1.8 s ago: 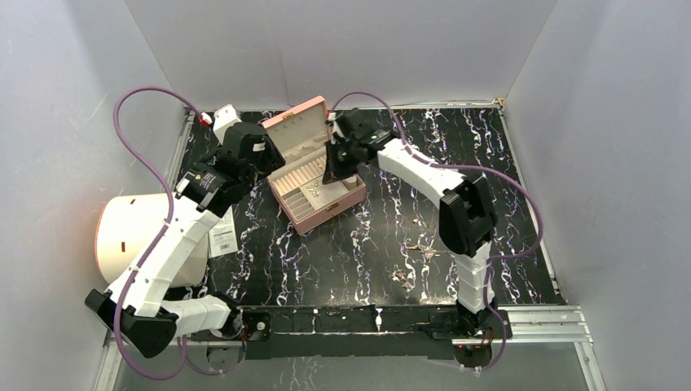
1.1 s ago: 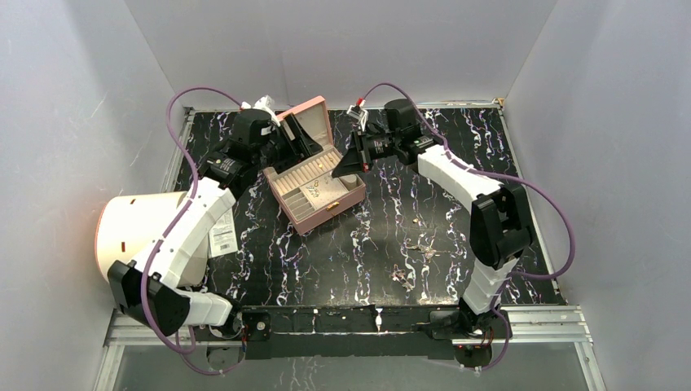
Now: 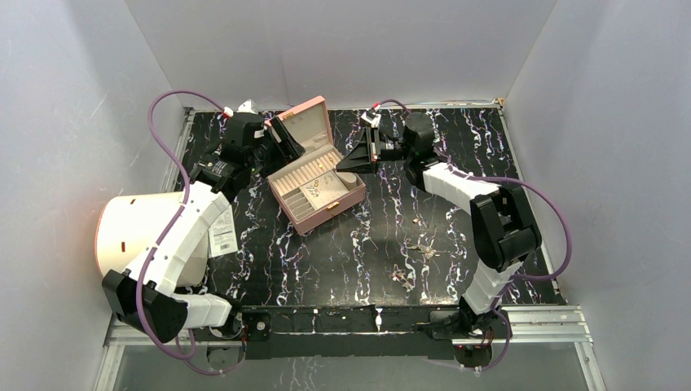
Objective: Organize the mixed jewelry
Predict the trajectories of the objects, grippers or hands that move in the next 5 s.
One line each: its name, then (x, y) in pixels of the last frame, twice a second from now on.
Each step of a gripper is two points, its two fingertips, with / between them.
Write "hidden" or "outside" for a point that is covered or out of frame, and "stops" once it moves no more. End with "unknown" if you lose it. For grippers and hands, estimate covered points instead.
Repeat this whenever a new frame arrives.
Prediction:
robot's left gripper: (284, 161)/(303, 149) (258, 158)/(279, 147) (236, 159)/(261, 149) stops
robot's right gripper: (336, 167)/(336, 167) (327, 172)/(327, 172) (324, 177)/(324, 177) (319, 183)/(319, 183) (319, 187)/(319, 187) stops

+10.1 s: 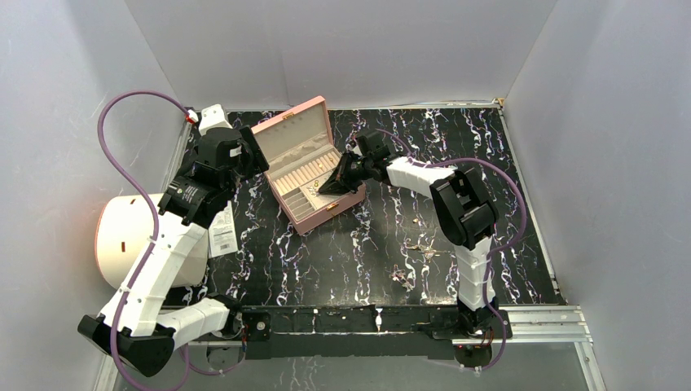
robot's right gripper: (321, 191)/(321, 191) (323, 190)/(323, 190) (326, 188)/(328, 191) (328, 189)/(330, 190) (323, 170)/(327, 171) (315, 178)/(319, 178) (317, 183)/(321, 183) stops

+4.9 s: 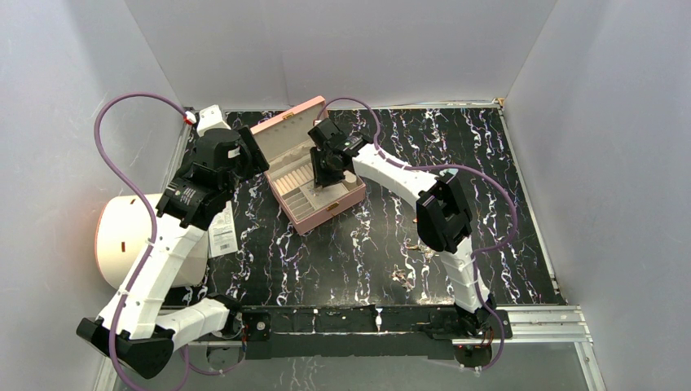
robot's left gripper: (235, 163)/(261, 153) (235, 163)/(261, 153) (235, 163)/(261, 153) (235, 163)/(261, 153) (236, 165)/(262, 154) (237, 165)/(262, 155) (239, 165)/(265, 155) (240, 181)/(264, 170) (255, 202)/(276, 192) (262, 199)/(284, 194) (260, 197)/(282, 192)
robot's right gripper: (317, 185)/(323, 185) (319, 185)/(327, 183) (317, 186)/(325, 185) (319, 187)/(324, 185) (319, 187)/(324, 186) (321, 188)/(324, 187) (322, 187)/(325, 186) (323, 175)/(325, 173) (317, 173)/(320, 171) (320, 182)/(322, 180) (318, 184)/(320, 182)

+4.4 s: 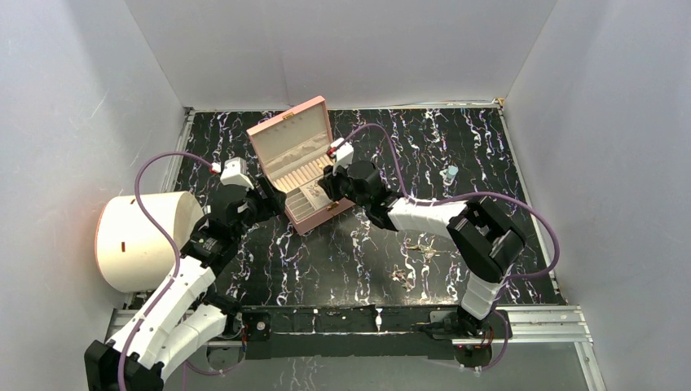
robot's right gripper: (319, 181)/(322, 179) (318, 182)/(320, 181) (317, 184)/(320, 183) (318, 184)/(320, 183) (318, 184)/(320, 183) (321, 185)/(324, 183) (319, 188)/(329, 182) (322, 180)/(328, 178) (325, 182)/(325, 182) (325, 183)/(325, 183) (335, 164)/(343, 163)

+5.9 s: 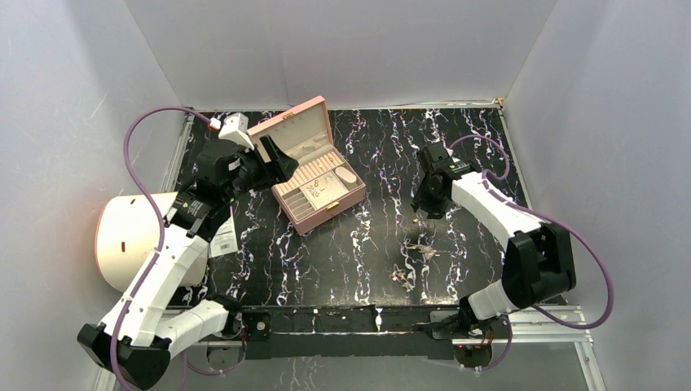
small gold earring: (416, 221) (416, 221) (416, 221) (416, 221) (416, 221) (416, 221) (414, 219) (407, 209) (376, 181) (361, 162) (361, 154)
robot's left gripper: (274, 167)/(297, 161) (278, 168)/(299, 160) (278, 170)/(299, 161) (278, 170)/(299, 161) (278, 172)/(299, 163) (278, 172)/(299, 163) (278, 172)/(299, 163) (285, 171)/(305, 163) (324, 177)/(338, 167) (353, 163)/(361, 157) (358, 158)/(365, 158)
robot's right gripper: (417, 211)/(428, 216) (415, 216)/(422, 218) (417, 213)/(420, 214) (418, 213)/(422, 214) (417, 214)/(421, 215) (418, 217)/(421, 217) (419, 218)/(419, 218) (404, 207)/(404, 207) (369, 183)/(369, 183) (362, 158)/(362, 158) (360, 152)/(360, 152)

